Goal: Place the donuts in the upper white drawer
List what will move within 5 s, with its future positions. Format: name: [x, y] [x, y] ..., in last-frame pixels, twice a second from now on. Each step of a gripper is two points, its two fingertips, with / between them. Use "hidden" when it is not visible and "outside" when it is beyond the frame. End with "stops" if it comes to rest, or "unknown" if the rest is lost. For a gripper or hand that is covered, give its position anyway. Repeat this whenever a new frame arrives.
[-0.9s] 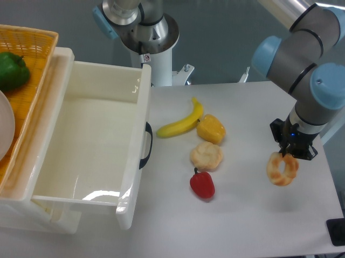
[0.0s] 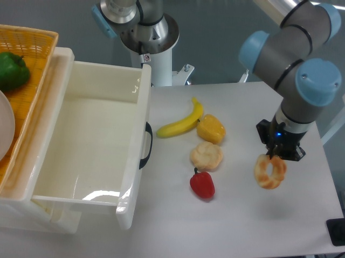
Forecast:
glazed ring donut: [270, 171] [239, 161] [192, 149] [129, 134] [96, 126] [89, 128] [83, 129] [80, 130] stops
gripper: [271, 154]/[271, 154] [238, 145]/[238, 145] [196, 135]/[196, 135] [129, 109]/[129, 109] [88, 106]/[88, 106] [93, 114]/[87, 107] [96, 119]/[82, 102] [117, 125]/[100, 109] [202, 129]/[177, 118] [257, 136]/[220, 125] [281, 131]/[249, 118]

